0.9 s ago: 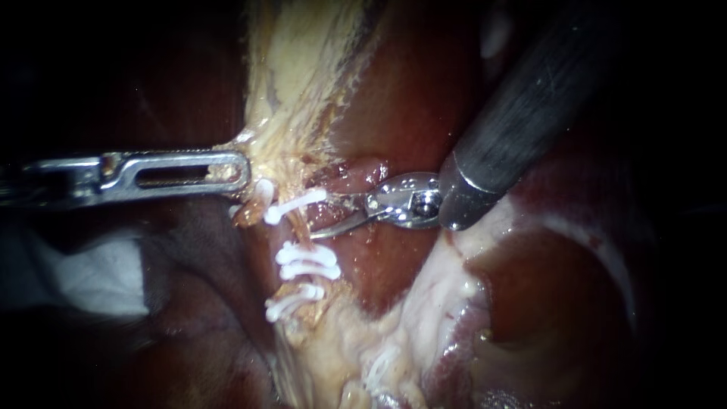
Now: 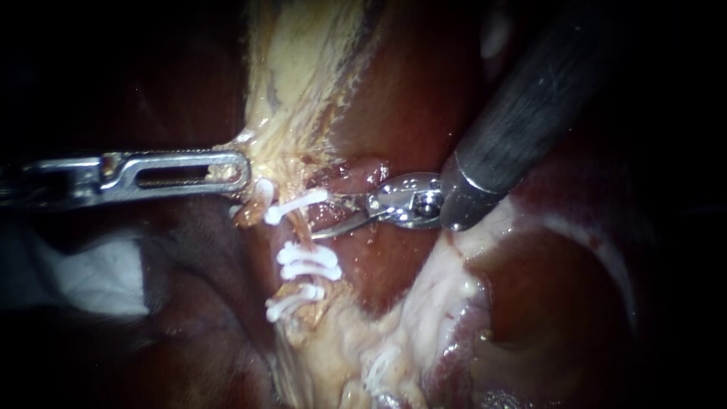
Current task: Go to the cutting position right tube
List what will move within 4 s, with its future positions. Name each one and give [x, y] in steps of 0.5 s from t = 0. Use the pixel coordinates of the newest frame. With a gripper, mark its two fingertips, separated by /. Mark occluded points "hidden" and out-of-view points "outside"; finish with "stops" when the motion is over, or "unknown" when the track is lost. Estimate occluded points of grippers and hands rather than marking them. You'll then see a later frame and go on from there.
right gripper: [321, 193]/[311, 236] [337, 183]/[335, 228] [341, 193]/[342, 241] [323, 207]/[317, 252] [306, 220]/[293, 264] [306, 233]/[291, 276] [301, 236]/[285, 282] [274, 234]/[267, 279] [252, 232]/[253, 276]

